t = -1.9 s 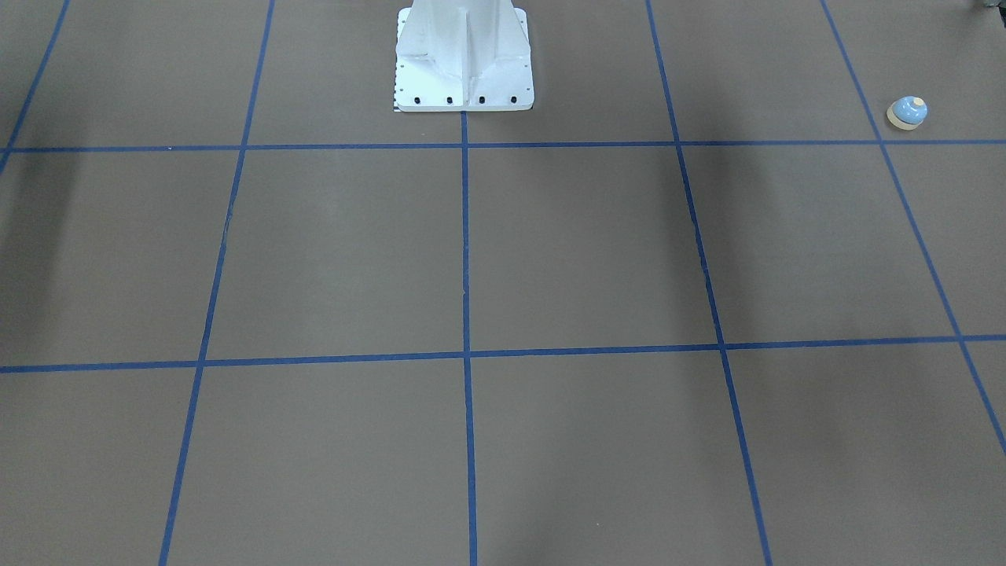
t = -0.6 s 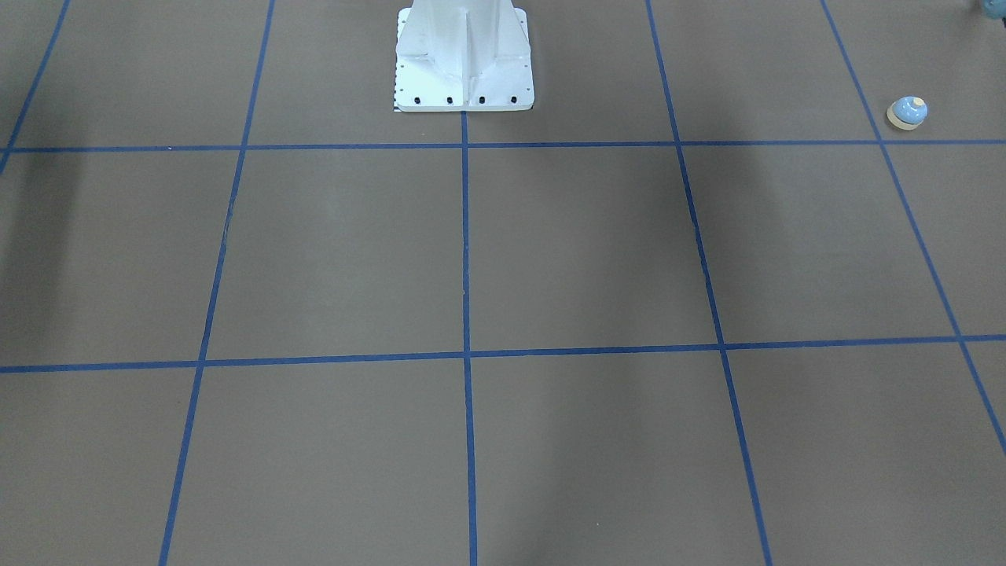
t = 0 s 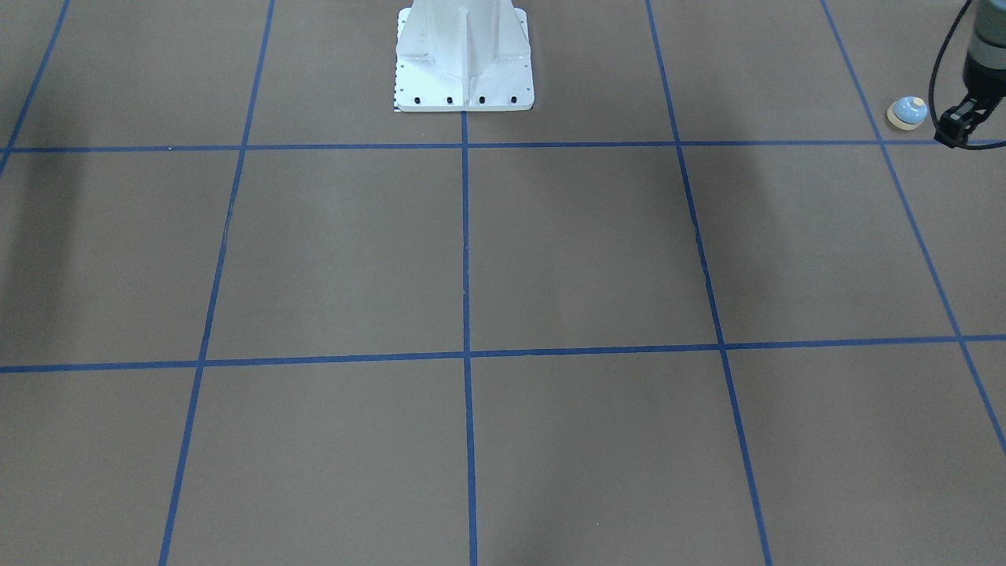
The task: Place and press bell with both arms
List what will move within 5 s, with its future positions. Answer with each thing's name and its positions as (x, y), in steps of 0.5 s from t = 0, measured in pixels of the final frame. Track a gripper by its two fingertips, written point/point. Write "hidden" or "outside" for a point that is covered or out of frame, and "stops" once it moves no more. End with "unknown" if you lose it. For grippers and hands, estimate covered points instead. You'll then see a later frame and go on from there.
robot's left gripper: outside/(959, 142) (934, 71)/(915, 125) (890, 73)/(892, 120) (876, 92)/(887, 132) (866, 80)/(881, 117) (881, 67)/(896, 105) (900, 64)/(915, 103) (912, 68)/(925, 107) (916, 74)/(929, 112) (916, 81)/(928, 119) (908, 88)/(919, 126)

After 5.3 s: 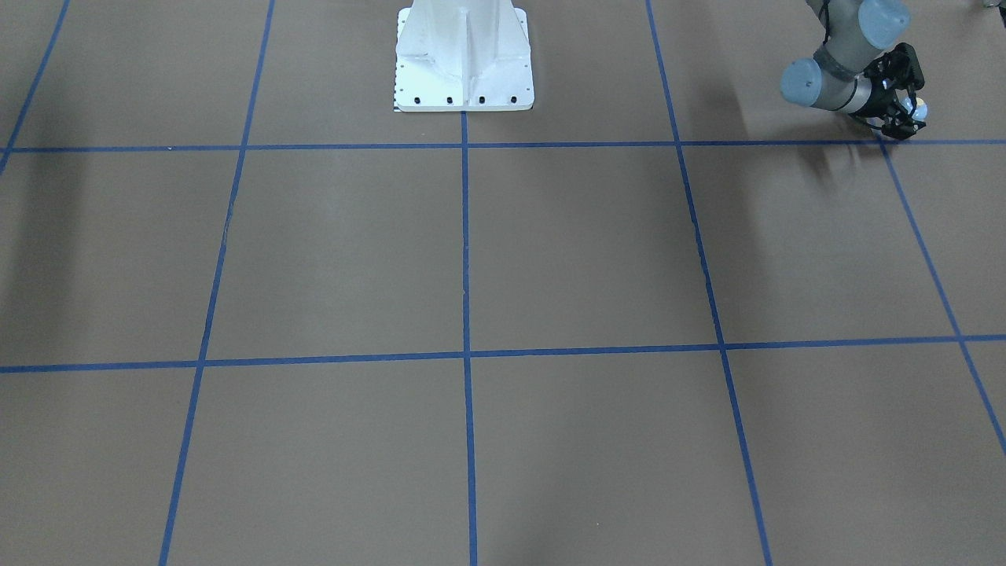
small blue bell: (907, 113) (908, 113) (916, 110) (928, 106) (944, 115) (969, 161) (993, 206) (880, 255) (769, 295) (666, 310) (562, 325)
robot's left gripper: (909, 88)/(921, 126) (911, 90)/(923, 128) (915, 95)/(925, 127) (927, 97)/(934, 123) (953, 90)/(958, 119) outside/(1004, 159) (1004, 198)/(992, 234) (944, 269)/(917, 298) (761, 295)/(720, 307) (636, 328)/(593, 328) (564, 344)/(522, 340)

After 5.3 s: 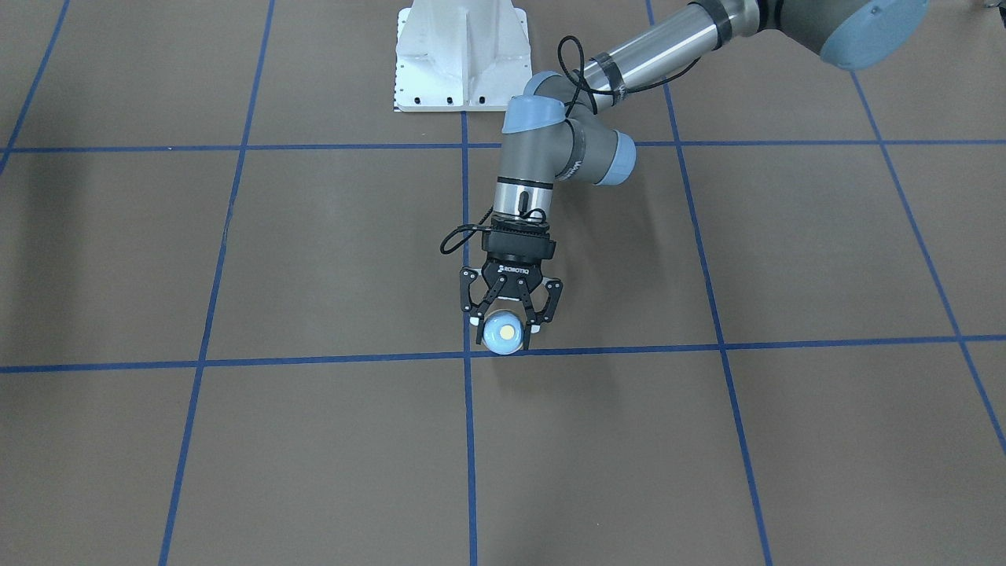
small blue bell: (503, 333) (490, 334) (478, 335) (467, 337) (470, 338) (470, 338) (470, 338) (470, 338) (470, 338) (470, 338) hidden
robot's left gripper: (523, 348)/(482, 342) (488, 345)/(449, 339) (482, 350)/(443, 345) (484, 351)/(444, 345) (486, 344)/(429, 335) (499, 367)/(436, 354) (634, 397)/(568, 382) (799, 355)/(732, 337) (889, 323)/(821, 304) (903, 304)/(835, 286) (903, 303)/(835, 285)
robot's right gripper: outside outside outside outside outside outside (31, 258)/outside (243, 261)/(175, 266) (371, 278)/(359, 278) (449, 304)/(449, 304) (474, 322)/(474, 322)

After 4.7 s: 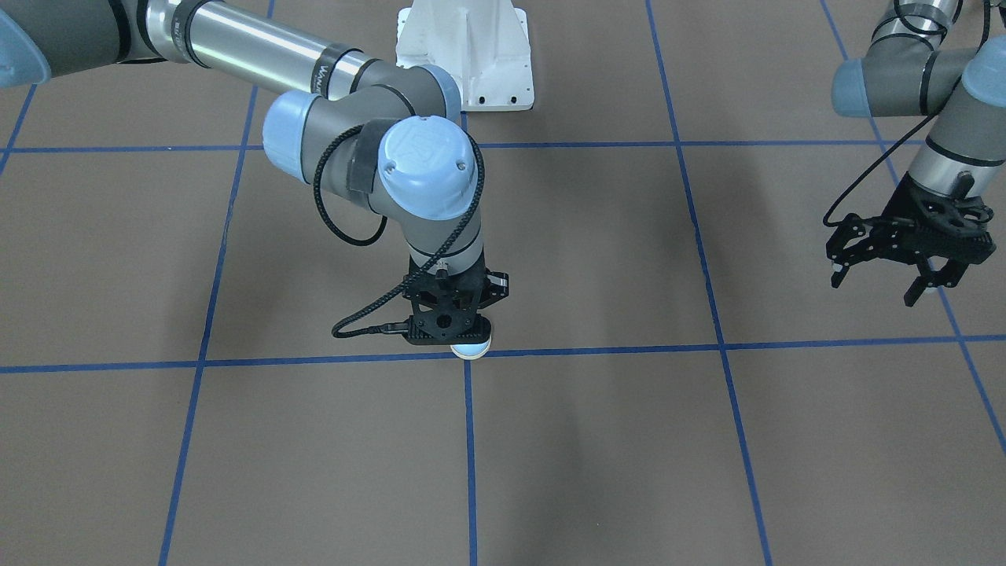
robot's left gripper: (903, 303)/(836, 285) (902, 303)/(835, 286) (902, 303)/(835, 286) (902, 303)/(835, 286) (902, 303)/(835, 286) (903, 303)/(836, 286) (903, 300)/(836, 282) (948, 270)/(885, 253) outside/(948, 208) outside/(969, 182) outside/(981, 176)
robot's right gripper: (465, 313)/(465, 313) (478, 329)/(478, 329) (476, 334)/(476, 334) (474, 332)/(474, 332) (474, 332)/(474, 332) (478, 332)/(478, 332) (470, 312)/(449, 312) (324, 266)/(250, 275) (93, 239)/(10, 257) outside outside

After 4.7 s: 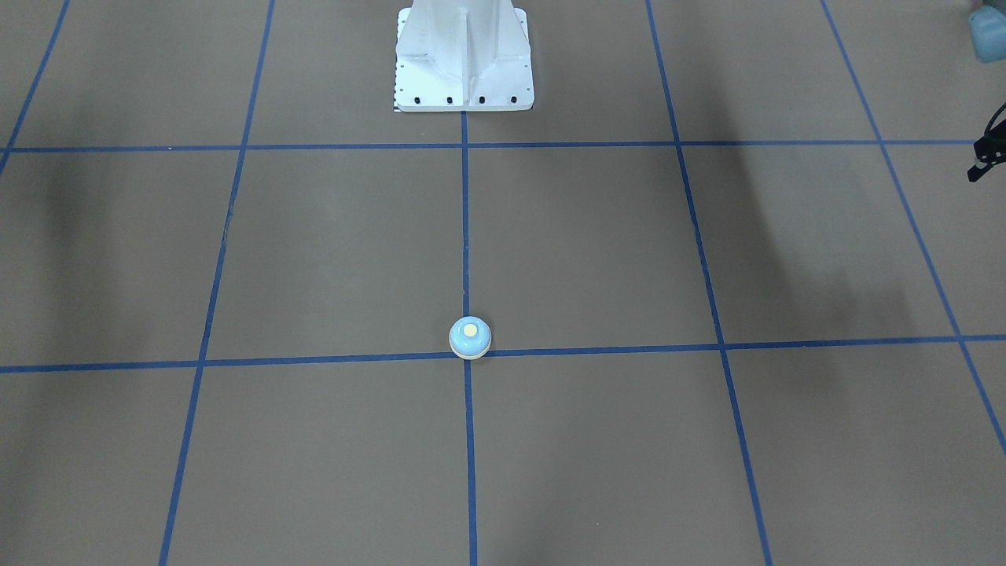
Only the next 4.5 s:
robot's left gripper: outside/(971, 180) outside/(999, 171) outside stops

